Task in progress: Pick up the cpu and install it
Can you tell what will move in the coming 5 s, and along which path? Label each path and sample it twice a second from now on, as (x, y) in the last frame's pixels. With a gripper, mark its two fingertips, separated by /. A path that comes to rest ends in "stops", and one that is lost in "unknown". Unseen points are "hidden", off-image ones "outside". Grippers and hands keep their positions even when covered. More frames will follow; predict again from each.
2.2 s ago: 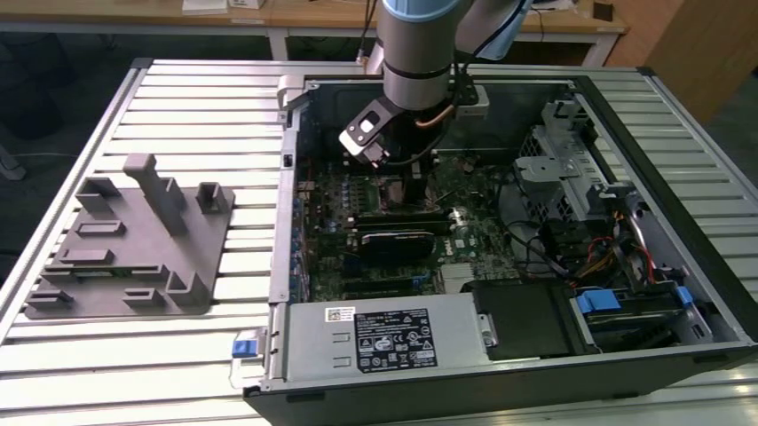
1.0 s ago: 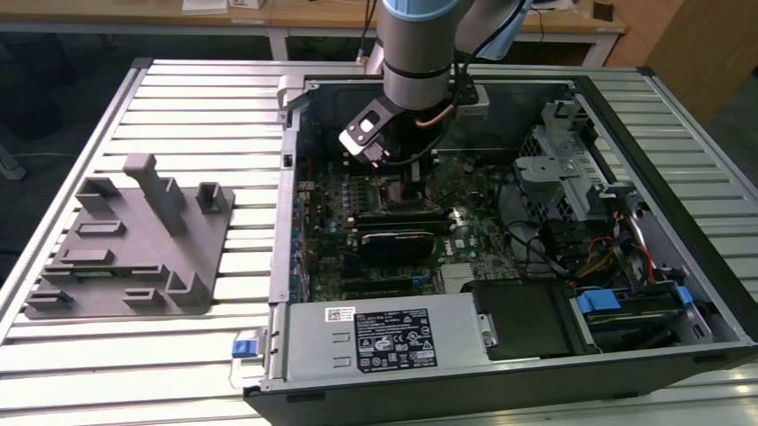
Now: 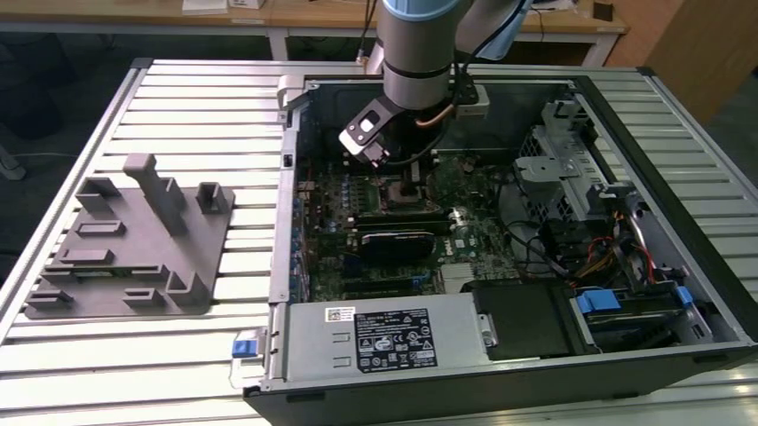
gripper: (407, 192)/(407, 191) (406, 192)/(406, 191) (405, 192)/(405, 192) (405, 193)/(405, 192) (405, 193)/(405, 192) (405, 193)/(405, 192) (405, 191)/(405, 191) (406, 189)/(406, 189) (406, 185)/(406, 184) (408, 173)/(408, 173) (409, 166)/(409, 166)

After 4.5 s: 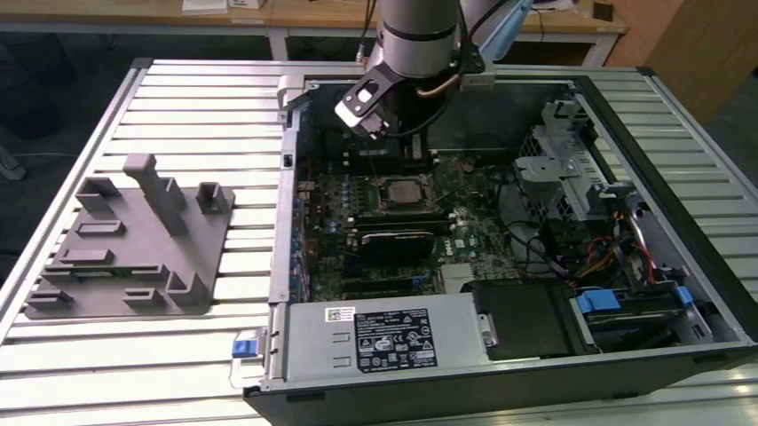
gripper: (408, 173)/(408, 173) (409, 166)/(409, 166) (410, 164)/(410, 163) (410, 162)/(410, 162) (410, 162)/(410, 162) (412, 162)/(412, 162) (415, 162)/(415, 162) (419, 162)/(419, 161) (423, 162)/(423, 161) (428, 161)/(428, 161) (432, 161)/(432, 161)

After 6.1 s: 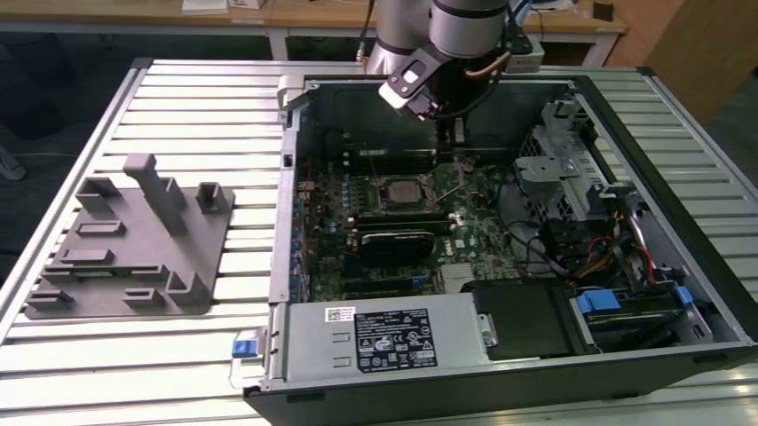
gripper: (443, 160)/(443, 160) (448, 160)/(448, 160) (453, 160)/(453, 160) (458, 160)/(458, 160) (462, 161)/(462, 161) (466, 162)/(466, 161) (470, 162)/(470, 162) (472, 163)/(472, 163) stops

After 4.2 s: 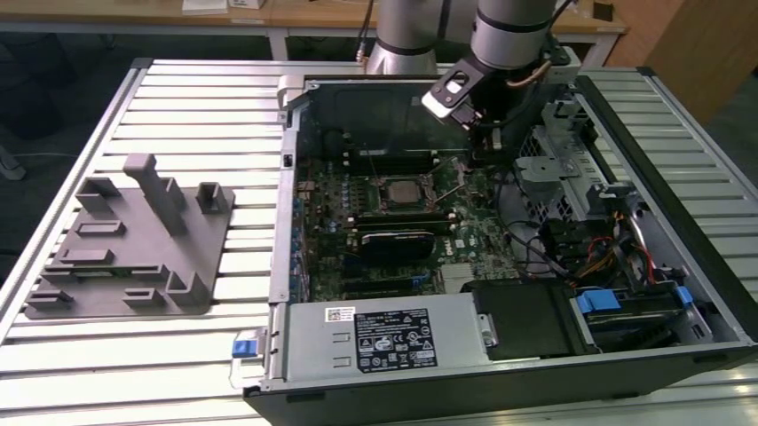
gripper: (473, 166)/(473, 166) (473, 168)/(473, 167) (472, 170)/(472, 170) (472, 171)/(472, 171) (472, 172)/(472, 172) (472, 173)/(472, 172) (470, 173)/(470, 173) (465, 173)/(465, 173) (464, 173)/(464, 173) (463, 173)/(463, 173) (453, 173)/(453, 173)

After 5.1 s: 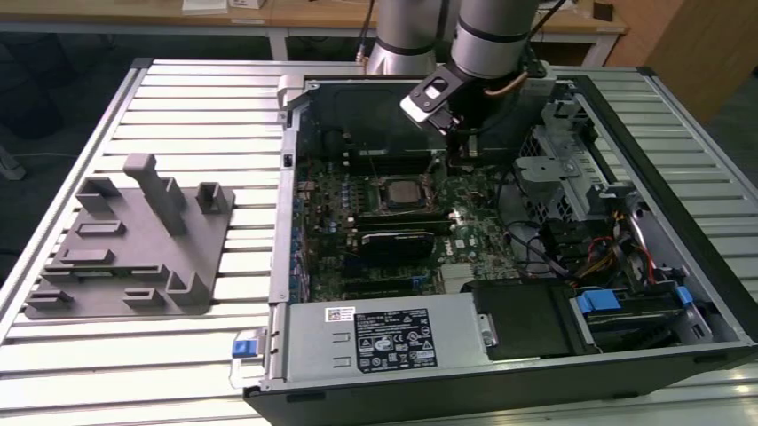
metal CPU socket retention frame: (436, 178) (429, 181) (422, 184) (415, 187) (408, 190) stops
gripper: (451, 173)/(451, 173) (440, 174)/(440, 173) (431, 174)/(431, 173) (431, 174)/(431, 173) (430, 175)/(430, 174) (428, 176)/(428, 176) (423, 177)/(423, 176) (419, 177)/(419, 177) stops

